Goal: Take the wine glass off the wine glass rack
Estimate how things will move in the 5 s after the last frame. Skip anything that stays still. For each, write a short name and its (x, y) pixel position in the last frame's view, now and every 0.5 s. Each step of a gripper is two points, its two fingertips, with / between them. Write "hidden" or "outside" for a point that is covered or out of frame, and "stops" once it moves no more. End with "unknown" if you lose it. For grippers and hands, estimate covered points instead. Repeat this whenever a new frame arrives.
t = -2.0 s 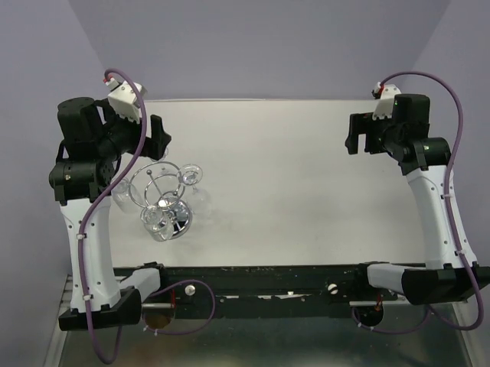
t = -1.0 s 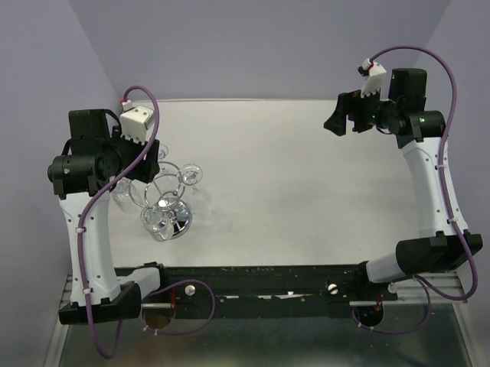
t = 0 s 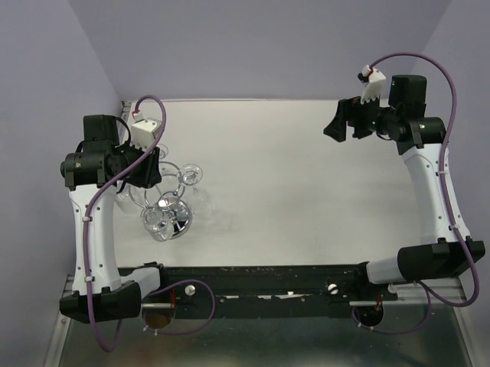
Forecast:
chrome wine glass rack: (162, 200) (163, 200) (164, 200) (168, 195) (172, 187) (179, 181) (204, 175) (230, 165) (254, 155) (257, 156) (259, 155)
short-stemmed clear wine glass: (158, 223) (158, 224) (161, 223) (165, 218) (168, 206) (176, 201) (194, 194) (217, 182) (239, 171) (244, 171) (246, 171)
short-stemmed clear wine glass: (124, 196) (126, 196) (127, 196) (130, 191) (135, 182) (144, 174) (171, 163) (201, 148) (227, 137) (232, 136) (234, 135)
long-stemmed clear wine glass: (197, 193) (198, 193) (199, 192) (202, 185) (205, 176) (214, 173) (238, 172) (262, 166) (285, 162) (289, 163) (290, 163)
long-stemmed clear wine glass: (166, 171) (167, 171) (168, 170) (171, 165) (175, 158) (185, 152) (213, 148) (242, 140) (268, 134) (272, 135) (273, 135)
robot's left gripper: (154, 176)/(161, 178) (160, 177)/(161, 177) (162, 174)/(162, 174) (166, 167)/(166, 167) (169, 156)/(169, 156) (180, 151)/(180, 151) (204, 147)/(204, 147) (234, 136)/(234, 136) (263, 131)/(263, 131) (267, 130)/(267, 130) (252, 78)/(270, 99)
robot's right gripper: (325, 130)/(348, 123) (325, 132)/(347, 125) (324, 133)/(346, 126) (324, 134)/(345, 127) (324, 134)/(346, 127) (324, 135)/(346, 127) (327, 139)/(350, 130) (333, 143)/(357, 135) (346, 143)/(373, 138) (345, 145)/(373, 140) (339, 146)/(365, 140)

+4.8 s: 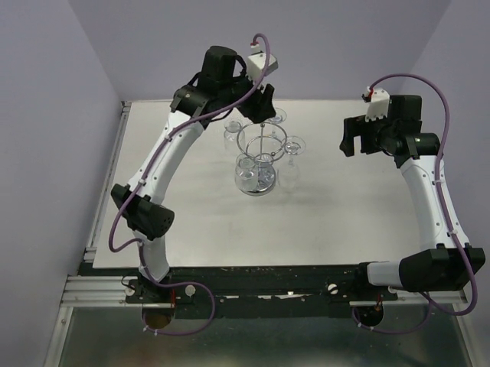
short-stemmed clear wine glass: (246, 171) (246, 171) (246, 171) (246, 171) (246, 171) (246, 170) (246, 170) (245, 170) (242, 172) (233, 177) (221, 178)
robot's left gripper: (263, 101)/(275, 113) (223, 101)/(245, 127) (209, 166)/(228, 188) (221, 169)/(238, 190) (231, 165)/(247, 184) (237, 161)/(253, 180) (243, 161)/(255, 178) (242, 163)/(253, 180) (241, 164)/(252, 182) (232, 172)/(244, 190) (219, 184)/(234, 197)
robot's right gripper: (342, 146)/(368, 140) (339, 144)/(364, 138) (344, 114)/(371, 107) (345, 118)/(373, 111) (348, 127)/(377, 120) (347, 131)/(374, 124) (345, 132)/(372, 126) (343, 135)/(370, 129) (342, 136)/(369, 129) (339, 139)/(364, 130) (305, 193)/(315, 172)

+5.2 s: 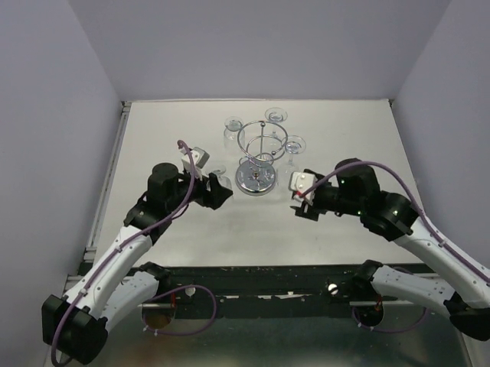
short-stemmed clear wine glass: (217, 178) (212, 193) (205, 197) (205, 196) (204, 199) (226, 211) (277, 234) (317, 226) (342, 190) (357, 153) (365, 149)
robot's left gripper: (217, 183)/(233, 191) (209, 201)/(218, 191) (209, 201)/(212, 187) (213, 201)/(213, 184) (213, 203)/(213, 186) (210, 206)/(211, 185) (194, 184)/(204, 169) (182, 181)/(198, 169) (179, 178)/(195, 167) (169, 178)/(184, 166) (169, 182)/(185, 171)
robot's right gripper: (291, 205)/(296, 183) (249, 220)/(248, 202) (227, 204)/(227, 196) (218, 202)/(216, 189) (213, 194)/(213, 194) (234, 203)/(234, 203) (285, 230)/(285, 230) (320, 219)/(320, 219) (349, 181)/(349, 181) (369, 149)/(369, 149) (376, 146)/(377, 146)

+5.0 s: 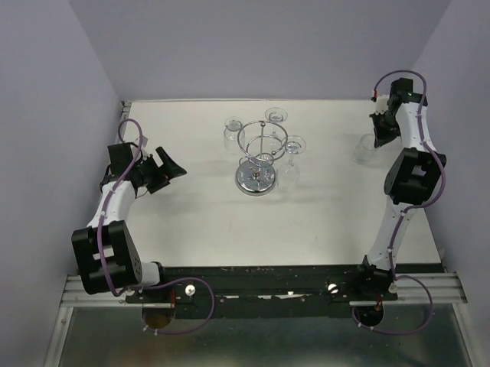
robot's left gripper: (169, 182)/(185, 171) (172, 183)/(188, 173) (185, 162)/(202, 162) (201, 121)/(214, 142) (220, 127)/(229, 148) (230, 128)/(238, 149) (232, 128)/(240, 148) (234, 129)/(241, 146) (233, 129)/(242, 144) (230, 129)/(241, 144) (228, 126)/(239, 140)
robot's right gripper: (376, 146)/(376, 146) (367, 146)/(386, 144) (374, 113)/(402, 108) (348, 119)/(375, 105) (345, 131)/(370, 116) (344, 135)/(369, 120) (343, 136)/(368, 122) (341, 142)/(365, 128) (341, 143)/(365, 129) stops

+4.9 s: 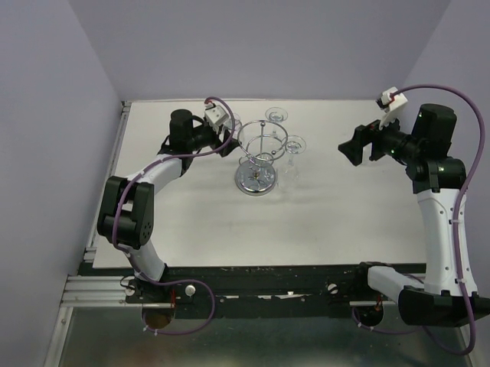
short-stemmed clear wine glass: (231, 132) (224, 131) (212, 131) (204, 156) (201, 183) (200, 200) (193, 201) (187, 200) (185, 201) (185, 202) (234, 228)
robot's left gripper: (229, 127)/(240, 141) (221, 130)/(234, 140) (209, 135)/(223, 137) (205, 164)/(216, 159) (200, 187)/(209, 176) (206, 207)/(208, 190) (204, 206)/(204, 188) (199, 205)/(198, 187) (198, 207)/(196, 188) (196, 211)/(193, 187) (194, 213)/(190, 189)
robot's right gripper: (340, 146)/(363, 132) (340, 147)/(364, 134) (339, 151)/(361, 138) (314, 184)/(326, 161) (274, 211)/(276, 186) (235, 211)/(235, 190) (216, 213)/(219, 193) (199, 199)/(203, 186) (197, 194)/(197, 193) (199, 195)/(199, 195) (235, 217)/(235, 217)

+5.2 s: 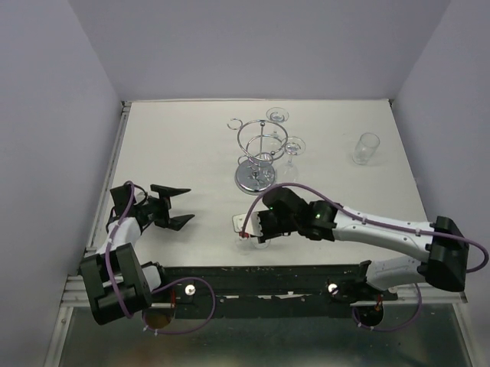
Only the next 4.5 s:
short-stemmed clear wine glass: (366, 148) (366, 148) (366, 148) (366, 148) (366, 148) (366, 148) (366, 148) (361, 149) (351, 151) (351, 151)
short-stemmed clear wine glass: (254, 239) (292, 239) (327, 207) (361, 167) (386, 154) (391, 142) (393, 138) (380, 139) (369, 140) (370, 146)
robot's left gripper: (192, 213)/(189, 189) (182, 206)/(185, 184) (166, 189)/(177, 171) (170, 189)/(181, 170) (170, 193)/(182, 176) (166, 195)/(177, 177) (159, 199)/(169, 180) stops
robot's right gripper: (253, 227)/(253, 227) (296, 226)/(296, 226) (333, 204)/(333, 204) (375, 168)/(375, 168) (404, 154)/(404, 154) (408, 137)/(408, 137) (404, 139)/(404, 139) (391, 139)/(391, 139) (380, 140)/(380, 140) (380, 146)/(380, 146)

